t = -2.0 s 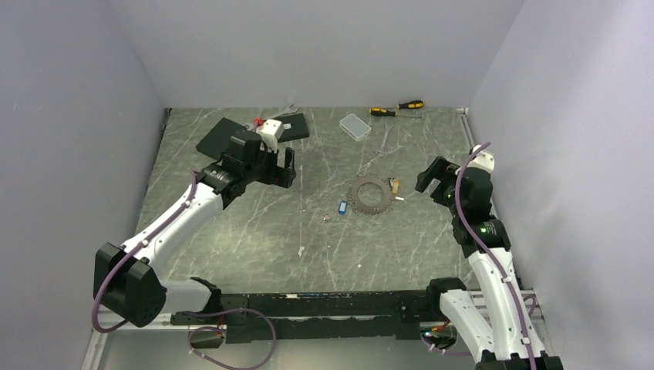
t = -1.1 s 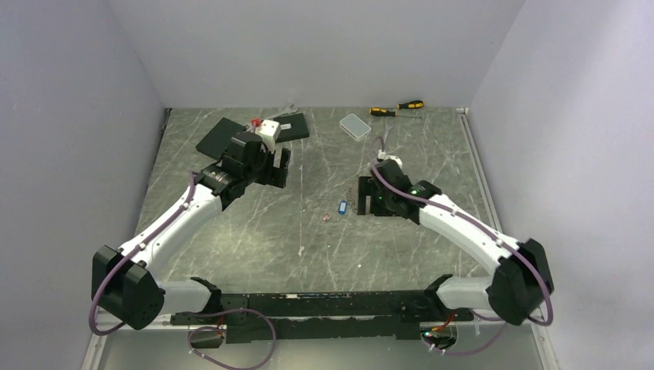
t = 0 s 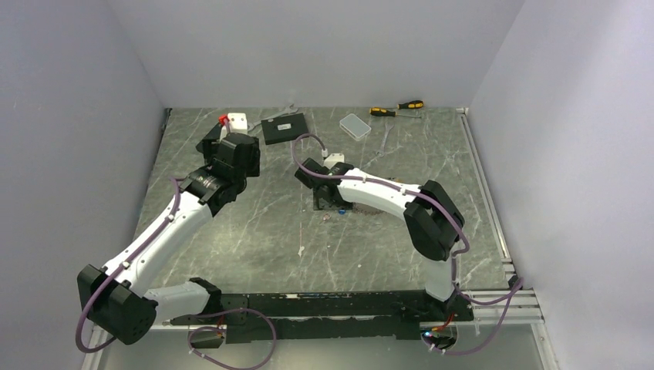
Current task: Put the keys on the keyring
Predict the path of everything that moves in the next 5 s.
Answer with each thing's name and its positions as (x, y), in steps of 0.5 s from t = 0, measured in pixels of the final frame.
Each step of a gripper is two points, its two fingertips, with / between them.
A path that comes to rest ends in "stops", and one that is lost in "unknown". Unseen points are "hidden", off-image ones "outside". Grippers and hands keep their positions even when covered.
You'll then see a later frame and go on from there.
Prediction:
large metal keyring with keys and blue tag: (370, 195) (370, 195) (370, 195) (370, 195) (370, 193) (372, 192) (372, 193) (359, 193) (343, 194) (335, 198) (337, 202)
robot's left gripper: (218, 160)/(246, 160) (228, 160)/(251, 161) (232, 161)/(254, 162) (235, 161)/(257, 163) (236, 159)/(257, 161) (238, 158)/(257, 161) (251, 160)/(268, 165) (272, 161)/(287, 169) (305, 179)/(314, 196) (312, 187)/(316, 203) (314, 186)/(316, 201)
robot's right gripper: (327, 206)/(346, 206) (346, 196)/(359, 196) (343, 186)/(352, 185) (347, 185)/(352, 185) (351, 187)/(352, 187) (352, 184)/(353, 184) (356, 177)/(356, 177) (355, 168)/(356, 168) (339, 176)/(340, 176) (334, 185)/(335, 185) (337, 190)/(337, 190)

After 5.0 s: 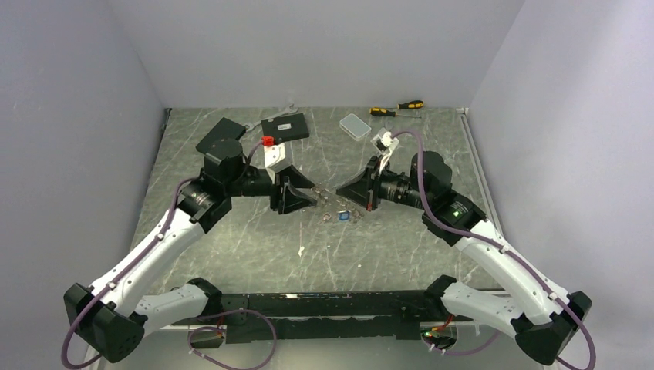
large metal keyring with keys and blue tag: (337, 202) (339, 200) (342, 200) (344, 199) (345, 198) (345, 198) (346, 198) (346, 199) (346, 199) (341, 198) (316, 194)
robot's left gripper: (314, 186)/(316, 202) (309, 187)/(314, 205) (309, 187)/(313, 202) (321, 176)/(324, 187) (321, 180)/(325, 188) (322, 180)/(327, 188) (324, 181)/(328, 188) (325, 182)/(328, 189) (325, 184)/(327, 188) (324, 185)/(324, 185) (321, 175)/(321, 175)
robot's right gripper: (337, 190)/(337, 190) (342, 187)/(343, 186) (347, 185)/(347, 185) (347, 185)/(347, 185) (348, 183)/(348, 183) (348, 183)/(348, 183) (346, 183)/(346, 182) (347, 182)/(347, 181) (347, 181)/(347, 181) (346, 181)/(346, 181) (343, 182)/(355, 173)

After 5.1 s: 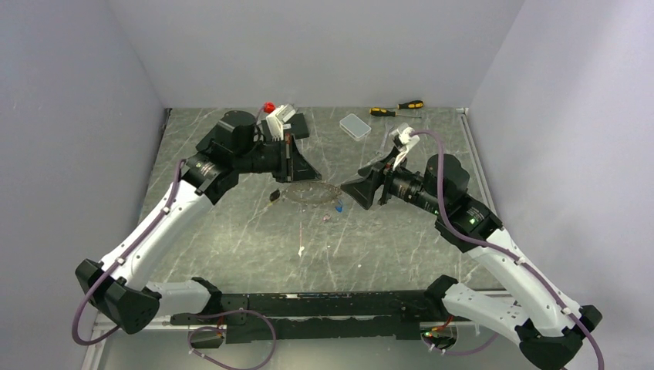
large metal keyring with keys and blue tag: (311, 193) (316, 193) (318, 191) (322, 191) (322, 190) (321, 190) (319, 190) (319, 192) (323, 198) (326, 206) (342, 216)
robot's left gripper: (321, 176)/(321, 176) (321, 176)/(321, 176) (318, 170)/(318, 170) (319, 171)/(319, 171) (320, 169)/(320, 169) (320, 170)/(320, 170) (318, 172)/(318, 172) (313, 177)/(313, 177) (310, 178)/(310, 178) (301, 176)/(312, 186) (283, 180)/(296, 205)
robot's right gripper: (342, 185)/(358, 170) (339, 208)/(354, 181) (328, 218)/(337, 186) (323, 211)/(334, 181) (326, 198)/(337, 174) (332, 189)/(343, 169) (334, 187)/(341, 173) (336, 183)/(338, 178) (336, 189)/(338, 183) (332, 192)/(334, 186) (340, 185)/(340, 185)

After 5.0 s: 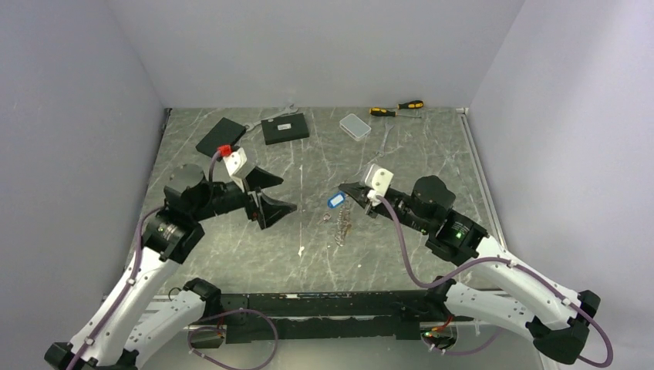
large metal keyring with keys and blue tag: (342, 217) (339, 209) (340, 202) (341, 196) (343, 194) (346, 193) (346, 194) (346, 196) (342, 199) stops
robot's left gripper: (283, 180)/(296, 204) (293, 179)/(304, 200) (309, 195)/(312, 218) (325, 206)/(325, 220) (335, 205)/(336, 210) (336, 205)/(338, 213) (335, 200)/(338, 209) (336, 204)/(336, 204) (336, 205)/(336, 205) (335, 191)/(335, 191) (333, 181)/(333, 181)
robot's right gripper: (339, 186)/(340, 185) (342, 176)/(342, 176) (343, 167)/(343, 167) (343, 162)/(343, 162) (344, 162)/(344, 162) (345, 159)/(345, 159) (345, 158)/(345, 158) (345, 158)/(345, 158) (344, 162)/(349, 158) (358, 179)/(371, 164) (336, 215)/(346, 192)

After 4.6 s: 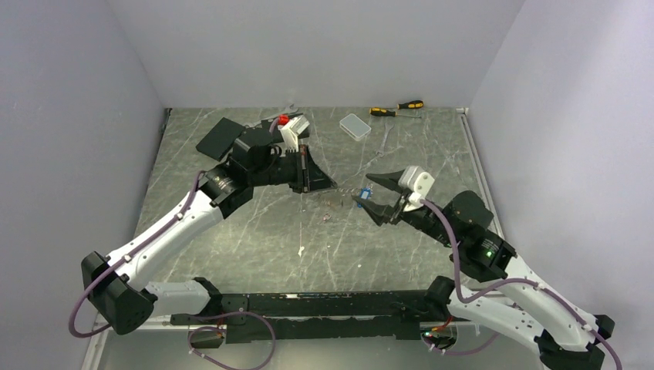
large metal keyring with keys and blue tag: (345, 194) (335, 198) (325, 202) (321, 202) (323, 204) (327, 206) (330, 207) stops
robot's right gripper: (352, 195)/(365, 175) (331, 214)/(340, 190) (326, 193)/(336, 176) (336, 183)/(337, 181) (337, 186)/(337, 186) (351, 185)/(358, 179) (340, 198)/(355, 182) (348, 172)/(357, 165) (341, 186)/(344, 181) (339, 187)/(343, 182) (330, 197)/(342, 185)

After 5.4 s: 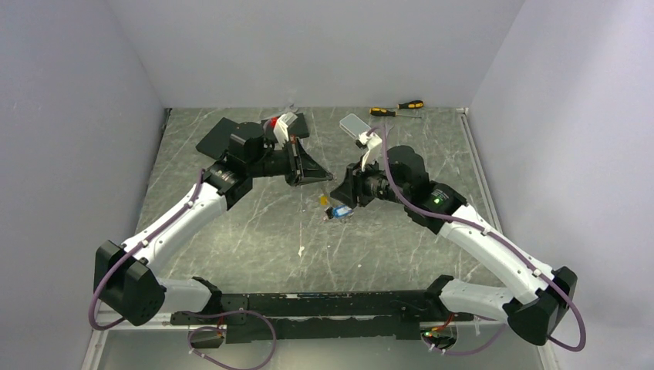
large metal keyring with keys and blue tag: (336, 201) (336, 199) (345, 194) (344, 193) (341, 200) (341, 206) (342, 207) (343, 208) (344, 211) (344, 221) (340, 231)
robot's left gripper: (332, 176)/(332, 176) (333, 178)/(333, 178) (322, 184)/(330, 180) (296, 172)/(306, 188) (320, 189)/(322, 209) (331, 188)/(332, 200) (332, 180)/(333, 189) (336, 183)/(336, 187) (337, 187)/(337, 187) (336, 204)/(336, 204) (331, 217)/(331, 217)
robot's right gripper: (332, 193)/(339, 188) (338, 191)/(340, 189) (343, 192)/(345, 189) (344, 187)/(346, 185) (340, 191)/(342, 190) (338, 193)/(340, 192) (337, 194)/(339, 193) (337, 195)/(339, 194) (338, 196)/(340, 195) (340, 208)/(342, 207) (341, 221)/(342, 219)

